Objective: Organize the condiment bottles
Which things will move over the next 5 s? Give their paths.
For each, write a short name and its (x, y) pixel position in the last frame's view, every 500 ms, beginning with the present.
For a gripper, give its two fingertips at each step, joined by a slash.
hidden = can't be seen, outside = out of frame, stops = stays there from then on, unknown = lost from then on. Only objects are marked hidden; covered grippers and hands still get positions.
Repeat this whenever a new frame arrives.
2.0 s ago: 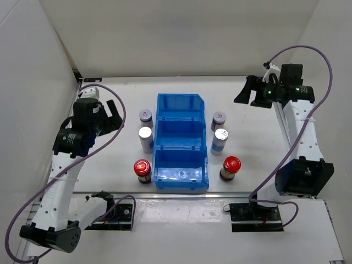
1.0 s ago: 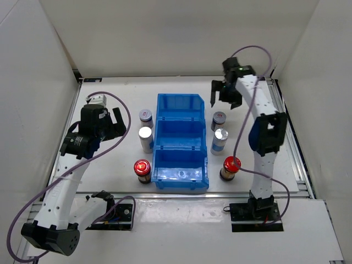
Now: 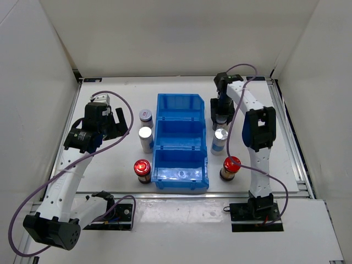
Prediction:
small jar with gray lid: (220, 122) (215, 84) (189, 105) (192, 110) stops
small jar with gray lid: (146, 119) (146, 119) (146, 119) (146, 119) (146, 119) (146, 119) (147, 119) (147, 119) (142, 104) (174, 95) (174, 109)
robot's left gripper: (107, 132)/(126, 128) (108, 133)/(127, 129) (108, 134)/(127, 130) (107, 134)/(127, 130) (111, 128)/(129, 124) (126, 108)/(143, 107) (137, 109)/(153, 108) (142, 117)/(155, 118) (135, 102)/(148, 102) (166, 87)/(179, 90) (169, 111)/(180, 113)
robot's right gripper: (215, 124)/(227, 124) (209, 86)/(222, 86) (182, 107)/(194, 105) (186, 115)/(199, 114) (193, 91)/(211, 91) (211, 67)/(231, 70) (244, 67)/(261, 75) (241, 74)/(256, 83) (245, 73)/(259, 82) stops

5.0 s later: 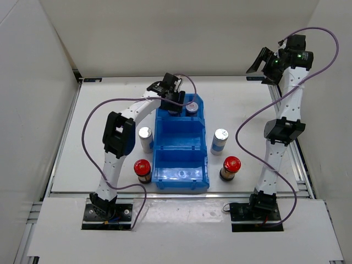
tall silver-capped shaker with blue label: (219, 142) (219, 142) (219, 142) (220, 152) (215, 161) stops
robot's left gripper: (169, 110)/(181, 112) (164, 97)/(180, 98) (137, 74)/(155, 72) (120, 116)/(139, 112) (119, 118)/(137, 113) stops
robot's right gripper: (247, 72)/(261, 82) (242, 84)/(258, 93) (211, 107)/(229, 109) (209, 145)/(229, 144) (209, 143)/(229, 141) (208, 159)/(224, 157) (212, 157)/(224, 157) (222, 157)/(222, 157) (218, 130)/(231, 133) (209, 143)/(224, 145) (209, 158)/(224, 160)

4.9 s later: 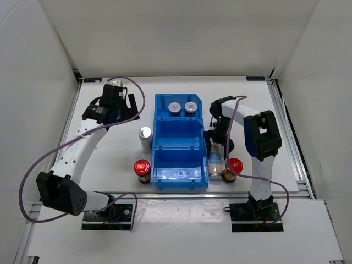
tall silver-capped shaker with blue label: (215, 163) (216, 163) (221, 141) (230, 122) (231, 125) (231, 126) (231, 126) (231, 125) (232, 122) (229, 125) (212, 122)
robot's right gripper: (209, 158)/(224, 159) (211, 161)/(222, 162) (217, 137)/(227, 139) (220, 119)/(236, 122) (222, 137)/(239, 138) (224, 137)/(242, 138) (225, 134)/(242, 136) (224, 136)/(235, 138) (228, 127)/(240, 129) (227, 122)/(240, 122) (205, 124)/(217, 122)

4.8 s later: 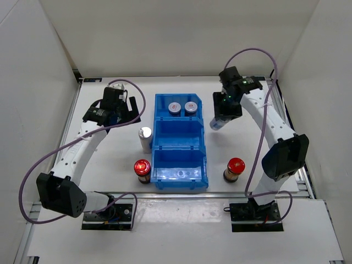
tall silver-capped shaker with blue label: (221, 120) (197, 125) (190, 128) stops
tall silver-capped shaker with blue label: (146, 140) (146, 140) (146, 140) (146, 140) (146, 140) (146, 139) (143, 137) (140, 134) stops
robot's left gripper: (120, 123)/(138, 119) (120, 124)/(138, 120) (120, 123)/(138, 119) (128, 123)/(145, 120) (135, 138)/(152, 137) (139, 137)/(150, 136) (135, 135)/(145, 135) (136, 128)/(137, 128) (131, 118)/(149, 118) (130, 122)/(147, 120) (135, 127)/(147, 124)
robot's right gripper: (217, 119)/(230, 119) (191, 122)/(204, 119) (186, 128)/(198, 124) (178, 99)/(197, 94) (179, 99)/(198, 94) (178, 101)/(197, 97) (178, 102)/(197, 98) (178, 102)/(197, 98) (180, 106)/(199, 102) (199, 103)/(218, 101) (206, 99)/(225, 99)

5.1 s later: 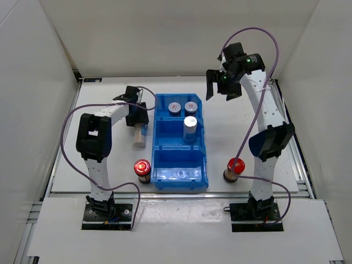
tall silver-capped shaker with blue label: (140, 132) (137, 109) (155, 117) (160, 123) (172, 129) (175, 130) (175, 128) hidden hidden (163, 135) (163, 135)
robot's left gripper: (136, 126)/(147, 123) (128, 96)/(140, 92) (152, 100)/(164, 101) (158, 103)/(170, 105) (171, 110)/(183, 113) (173, 113)/(185, 117) (172, 116)/(184, 120) (167, 114)/(184, 120) (161, 85)/(183, 88) (117, 94)/(139, 91) (108, 132)/(130, 129)
robot's right gripper: (207, 99)/(226, 99) (207, 99)/(225, 100) (211, 104)/(231, 105) (220, 112)/(240, 113) (222, 119)/(243, 119) (232, 151)/(254, 152) (232, 160)/(252, 160) (232, 158)/(252, 159) (229, 158)/(250, 158) (226, 159)/(247, 159) (225, 163)/(246, 166)

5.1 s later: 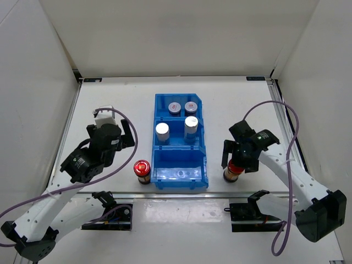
sauce jar with red lid: (234, 170) (231, 164) (225, 150) (196, 158) (192, 164) stops
sauce jar with red lid: (143, 171) (143, 171) (143, 171) (143, 171) (143, 171) (143, 171) (142, 174) (141, 178) stops
robot's left gripper: (109, 136)/(130, 133) (106, 149)/(126, 146) (107, 151)/(128, 147) (108, 151)/(128, 148) (118, 153)/(137, 151) (129, 159)/(147, 158) (134, 166)/(152, 166) (134, 160)/(145, 159) (131, 164)/(150, 162) (130, 176)/(149, 173) (130, 176)/(146, 173)
robot's right gripper: (224, 167)/(244, 171) (226, 171)/(241, 175) (219, 154)/(235, 154) (190, 164)/(205, 158) (186, 170)/(200, 165) (191, 156)/(212, 148) (208, 150)/(230, 144) (218, 143)/(242, 140) (221, 145)/(245, 141) (222, 148)/(246, 145) (223, 150)/(246, 146)

